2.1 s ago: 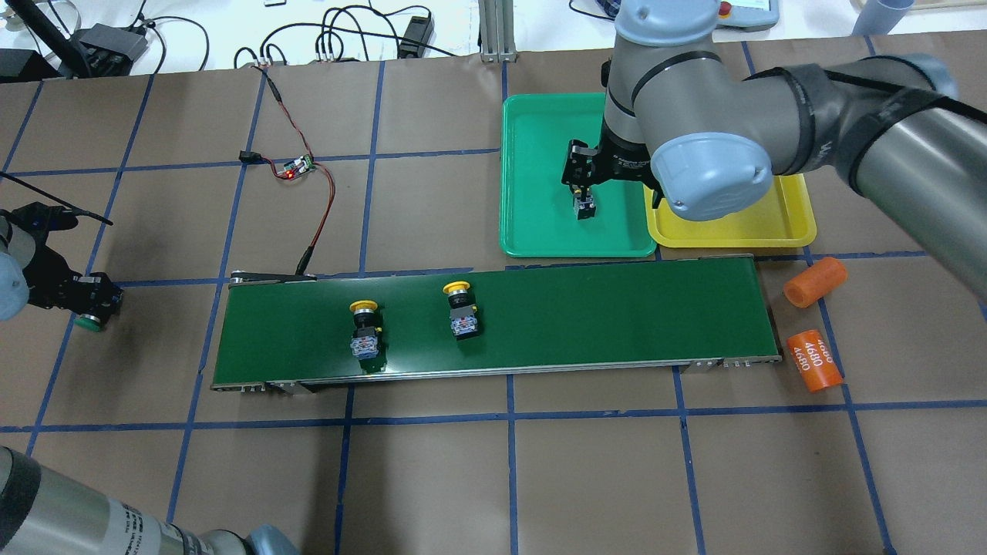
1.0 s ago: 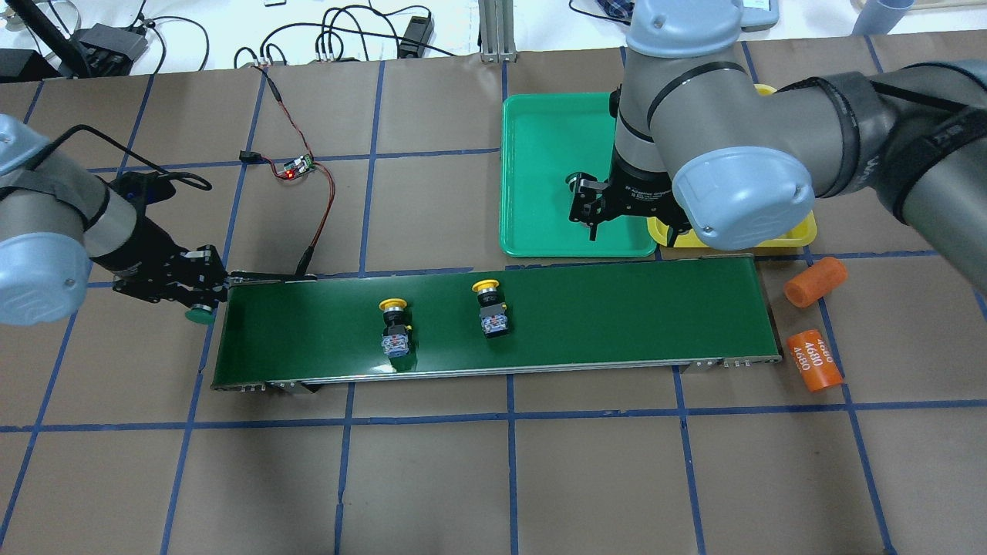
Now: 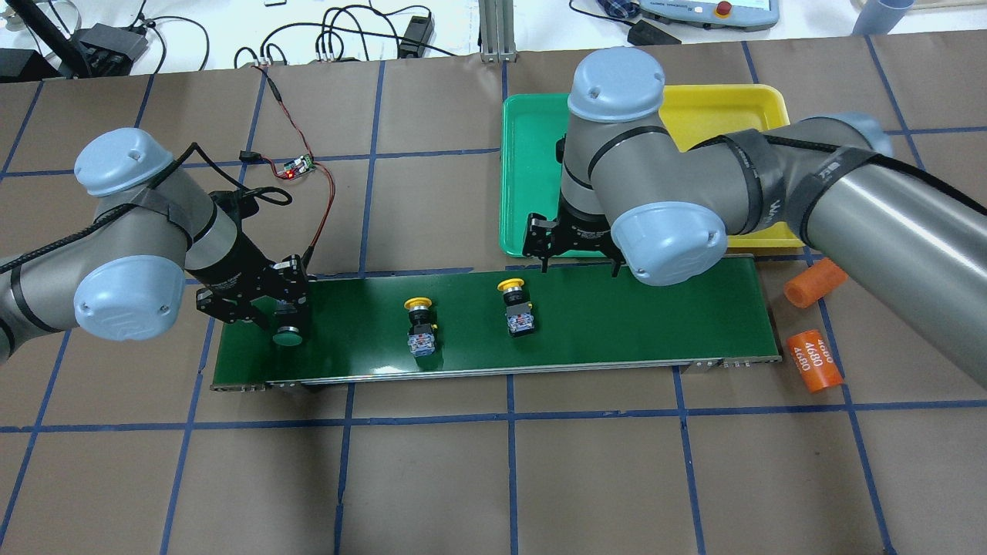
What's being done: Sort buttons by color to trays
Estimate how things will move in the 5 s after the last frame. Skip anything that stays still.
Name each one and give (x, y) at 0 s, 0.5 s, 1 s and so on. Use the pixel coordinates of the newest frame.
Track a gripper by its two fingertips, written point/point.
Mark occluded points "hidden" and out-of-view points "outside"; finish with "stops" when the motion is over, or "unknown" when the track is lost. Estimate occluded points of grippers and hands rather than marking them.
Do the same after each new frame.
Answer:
yellow-capped push button: (517, 307) (529, 305) (544, 305) (556, 304) (581, 268) (674, 206) (736, 183) (734, 191) (734, 191) (734, 191) hidden
yellow-capped push button: (421, 327) (434, 327) (447, 326) (461, 325) (472, 324) (486, 324) (500, 322) (514, 322) (528, 321) (542, 320) (557, 318)
green-capped push button: (288, 318) (302, 316) (316, 316) (330, 315) (343, 315) (355, 314) (368, 313) (381, 311) (395, 311) (408, 310) (423, 310)
robot's left gripper: (272, 323)/(303, 312) (246, 308)/(304, 286) (171, 235)/(238, 217) (198, 210)/(275, 191) (221, 200)/(300, 180) (206, 186)/(282, 162) (205, 181)/(281, 165) (211, 189)/(285, 174) stops
robot's right gripper: (550, 266)/(613, 271) (520, 285)/(581, 288) (513, 302)/(572, 308) (546, 311)/(573, 313) (564, 273)/(591, 276) (660, 210)/(686, 211) (726, 186)/(752, 186) (727, 179)/(766, 180) (723, 170)/(781, 171) (715, 181)/(783, 180) (633, 245)/(703, 244)

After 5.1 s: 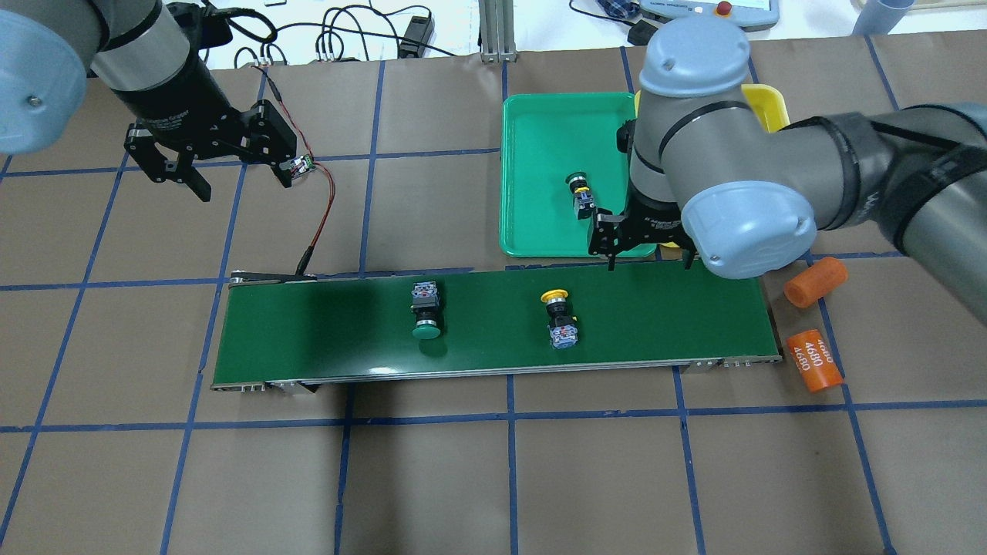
yellow-capped push button: (560, 318) (572, 318) (587, 317) (601, 316) (612, 315) (642, 253) (662, 224) (679, 209) (696, 194) hidden hidden
green-capped push button: (426, 310) (440, 308) (452, 308) (464, 308) (478, 307) (492, 307) (506, 306) (520, 305) (534, 304) (549, 303) (563, 302)
robot's left gripper: (212, 196)/(286, 182) (218, 220)/(291, 207) (207, 192)/(281, 178) (205, 184)/(279, 170) (208, 184)/(281, 170) (207, 181)/(281, 166) (207, 174)/(280, 159) (204, 169)/(278, 154) stops
robot's right gripper: (619, 260)/(687, 259) (583, 291)/(649, 292) (578, 304)/(641, 305) (580, 318)/(641, 319) (601, 323)/(630, 324) (629, 263)/(658, 264) (678, 196)/(705, 196) (696, 184)/(723, 185) (684, 174)/(743, 176) (621, 202)/(684, 209) (555, 258)/(617, 266)

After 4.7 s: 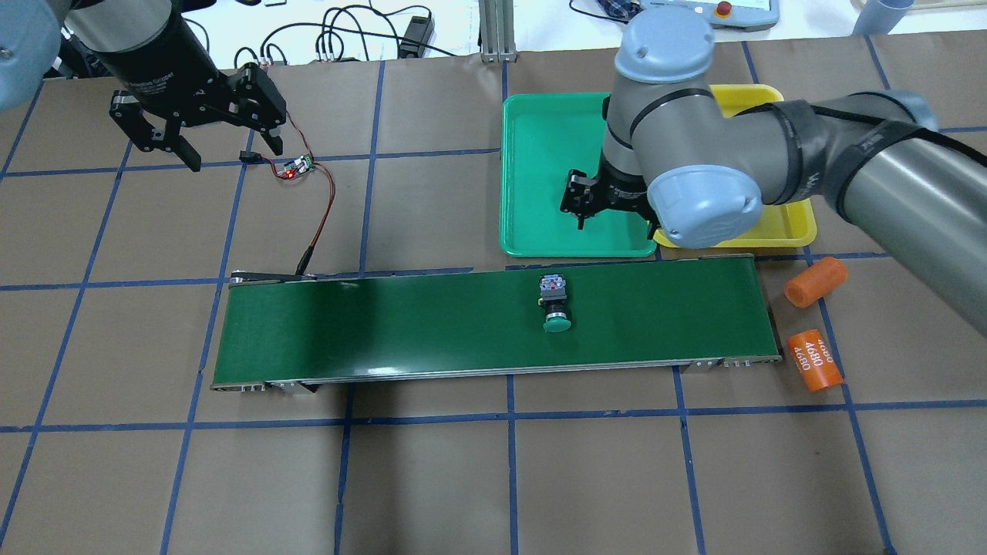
green-capped push button: (554, 302) (569, 302) (578, 296) (587, 290) (598, 238) (616, 180) stops
robot's right gripper: (588, 223)/(650, 232) (552, 275)/(613, 282) (558, 295)/(612, 300) (576, 285)/(603, 288) (593, 222)/(621, 225) (608, 164)/(634, 166) (598, 158)/(635, 162) (613, 145)/(672, 150) (673, 163)/(749, 171) (704, 221)/(795, 231) (699, 230)/(789, 239)

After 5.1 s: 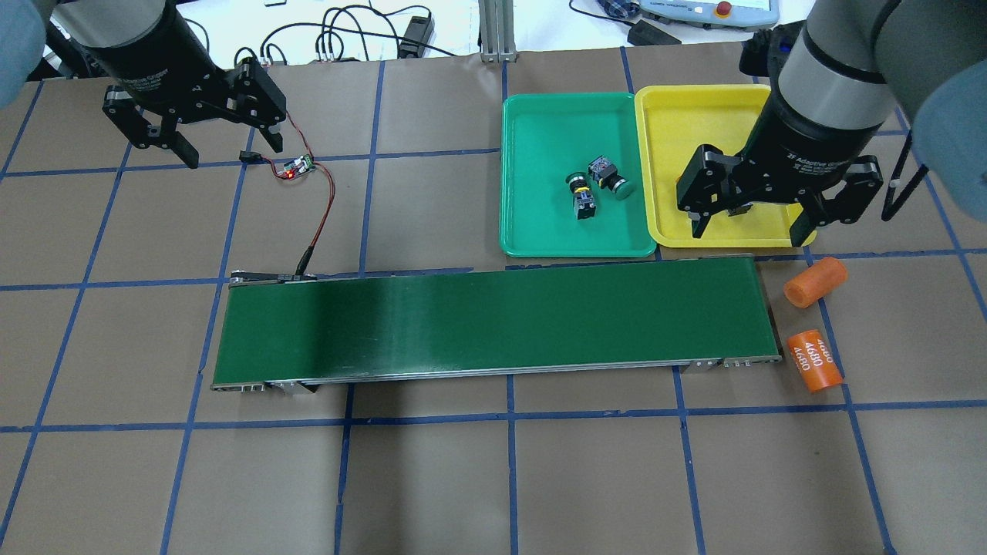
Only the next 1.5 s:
robot's left gripper: (200, 162)/(277, 147) (199, 168)/(277, 153) (200, 157)/(280, 143) (193, 141)/(275, 126)

